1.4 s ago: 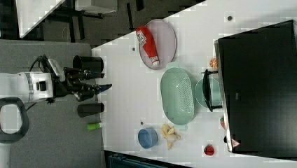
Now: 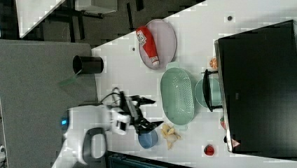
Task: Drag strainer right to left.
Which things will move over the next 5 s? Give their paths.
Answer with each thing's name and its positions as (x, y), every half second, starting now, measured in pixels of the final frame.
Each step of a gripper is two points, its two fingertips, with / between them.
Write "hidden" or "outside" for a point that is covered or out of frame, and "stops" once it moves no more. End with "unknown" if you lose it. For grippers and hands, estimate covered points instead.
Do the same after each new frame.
green oval strainer: (177, 96) (177, 96) (177, 96) (176, 97) (171, 96) (162, 101) (153, 106) (147, 104) (139, 103) (131, 103) (128, 105)
black robot gripper: (155, 102)/(163, 122) (171, 90)/(176, 110) (174, 90)/(178, 109) (176, 91)/(180, 109) (166, 88)/(170, 105) (157, 93)/(161, 110) (149, 98)/(152, 115) (143, 94)/(146, 110) (137, 92)/(139, 108) (132, 94)/(133, 109) (129, 98)/(130, 113)

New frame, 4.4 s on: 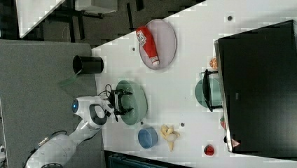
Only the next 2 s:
green oval strainer: (131, 103) (128, 104) (126, 106) stops
black robot gripper: (133, 93)/(134, 108) (130, 97)/(130, 112) (124, 100)/(125, 116) (94, 99)/(97, 116) (73, 97)/(78, 116)

